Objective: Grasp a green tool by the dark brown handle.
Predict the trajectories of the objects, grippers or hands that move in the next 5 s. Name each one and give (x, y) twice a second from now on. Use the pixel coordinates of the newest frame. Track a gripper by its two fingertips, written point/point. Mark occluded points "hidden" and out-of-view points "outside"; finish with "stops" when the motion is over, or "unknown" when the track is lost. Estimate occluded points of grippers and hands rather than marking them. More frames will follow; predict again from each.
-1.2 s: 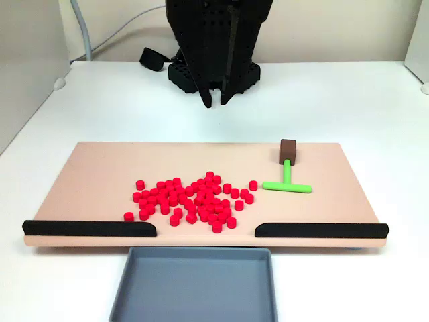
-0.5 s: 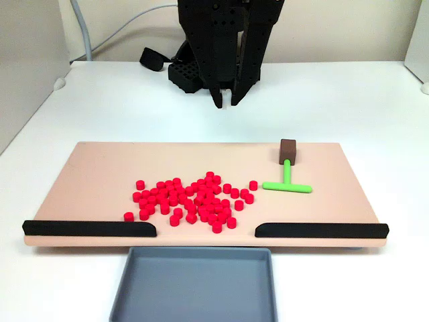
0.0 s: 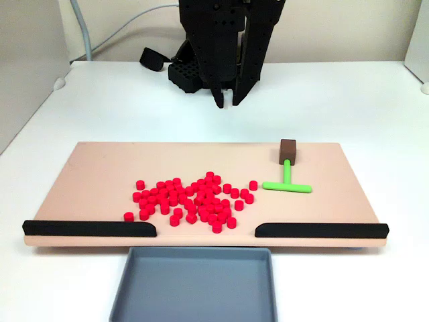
gripper: (227, 107)/(227, 107) (265, 104)/(265, 104) (276, 120)/(276, 120) (274, 123)/(274, 123) (271, 129)/(291, 130) (270, 141)/(291, 142) (277, 141)/(302, 143) (277, 144)/(300, 145) (272, 145)/(296, 147) (271, 150)/(294, 151) (271, 149)/(291, 151)

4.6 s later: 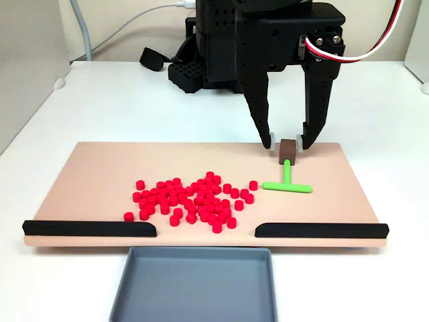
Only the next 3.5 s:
green T-shaped tool with dark brown handle: (288, 169) (290, 169) (288, 169) (289, 168) (287, 163) (266, 148) (244, 133) (231, 124)
gripper: (271, 150)/(293, 151) (271, 149)/(289, 150) (272, 149)/(286, 150) (273, 148)/(283, 149) (282, 137)/(292, 137) (265, 115)/(276, 115) (232, 107)/(242, 107) (206, 103)/(217, 103)

